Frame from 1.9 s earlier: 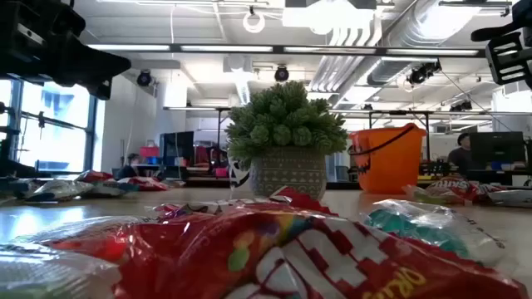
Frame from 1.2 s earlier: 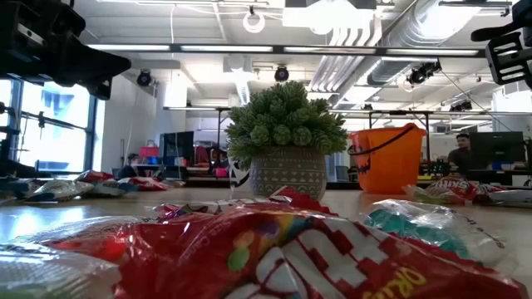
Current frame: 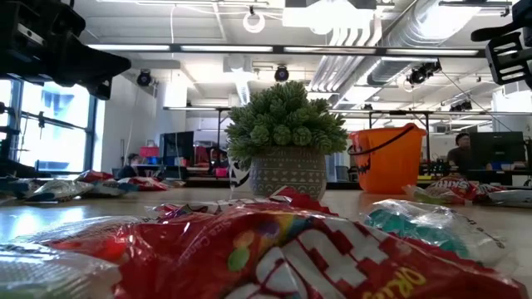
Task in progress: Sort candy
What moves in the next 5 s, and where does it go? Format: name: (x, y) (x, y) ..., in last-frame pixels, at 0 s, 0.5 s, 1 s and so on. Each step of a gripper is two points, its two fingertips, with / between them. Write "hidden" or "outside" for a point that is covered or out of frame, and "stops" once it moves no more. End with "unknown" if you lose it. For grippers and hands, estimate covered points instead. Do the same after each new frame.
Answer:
robot's right gripper: outside outside outside outside (527, 18)/(527, 18) (413, 77)/(413, 77) (406, 85)/(406, 85) stops

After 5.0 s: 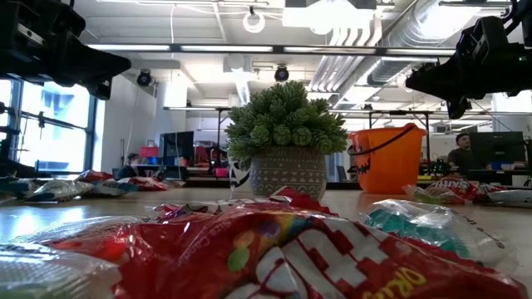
robot's left gripper: (127, 63)/(127, 63) (127, 63)/(127, 63) (127, 63)/(127, 63) (127, 63)/(127, 63) (128, 64)/(128, 64) (131, 65)/(131, 65) (133, 31)/(133, 31) outside outside outside outside
robot's right gripper: (406, 84)/(406, 84) (412, 81)/(412, 81) (420, 66)/(421, 73) (406, 45)/(409, 57) (398, 40)/(402, 52) (394, 47)/(399, 58) (394, 46)/(399, 58) (394, 46)/(399, 58) (393, 25)/(396, 38) (433, 41)/(437, 51) (452, 86)/(456, 93)

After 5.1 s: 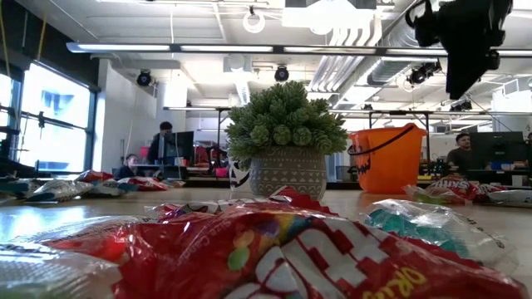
red Skittles packet: (453, 189) (453, 189) (453, 189) (452, 190) (450, 192) (448, 192) (437, 179) (396, 124) (377, 99) hidden hidden
robot's right gripper: (452, 95)/(455, 101) (455, 146)/(458, 149) (447, 173)/(448, 172) (447, 195)/(451, 193) (445, 203)/(449, 201) (451, 202)/(451, 202) (441, 179)/(441, 179) (398, 124)/(398, 124) (379, 101)/(379, 101) (384, 114)/(386, 113) (402, 111)/(407, 111)

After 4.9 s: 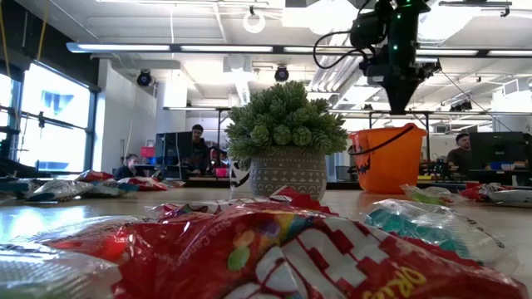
robot's right gripper: (397, 115)/(401, 115) (415, 77)/(422, 79) (465, 84)/(472, 87) (498, 153)/(507, 154) (479, 164)/(492, 166) (468, 164)/(485, 165) (471, 169)/(489, 171) (489, 188)/(510, 187) (496, 205)/(517, 206) (504, 205)/(506, 205) (500, 198)/(500, 198)

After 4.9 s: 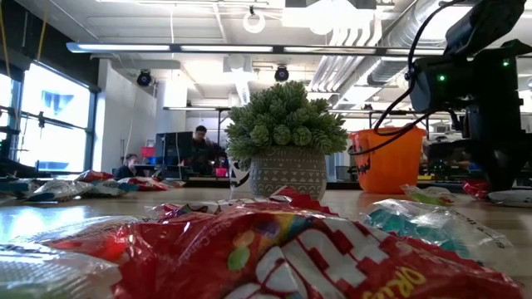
red candy packet: (484, 189) (462, 172) (441, 129) (426, 99) (401, 101) hidden hidden hidden hidden hidden hidden
robot's right gripper: (505, 200)/(505, 200) (473, 179)/(473, 179) (457, 125)/(457, 125) (432, 92)/(432, 92) (409, 104)/(409, 104) (398, 109)/(403, 109) (405, 110)/(414, 111) (437, 95)/(446, 96) (501, 95)/(512, 97) outside outside

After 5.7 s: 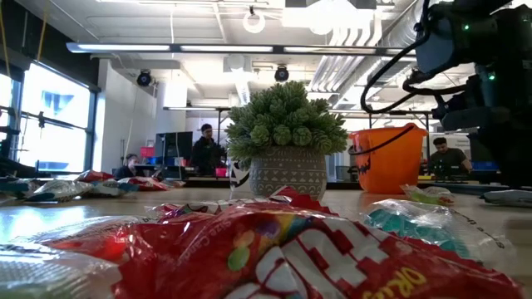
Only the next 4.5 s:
silver-wrapped candy bar: (512, 198) (512, 198) (512, 198) (516, 198) (521, 197) (485, 183) (381, 125) hidden hidden hidden
robot's right gripper: (520, 188)/(530, 186) (504, 187)/(515, 185) (517, 187)/(530, 185) outside outside (484, 187)/(487, 187) (374, 123)/(377, 124) (302, 92)/(304, 93) (263, 106)/(265, 107) (258, 121)/(261, 123)

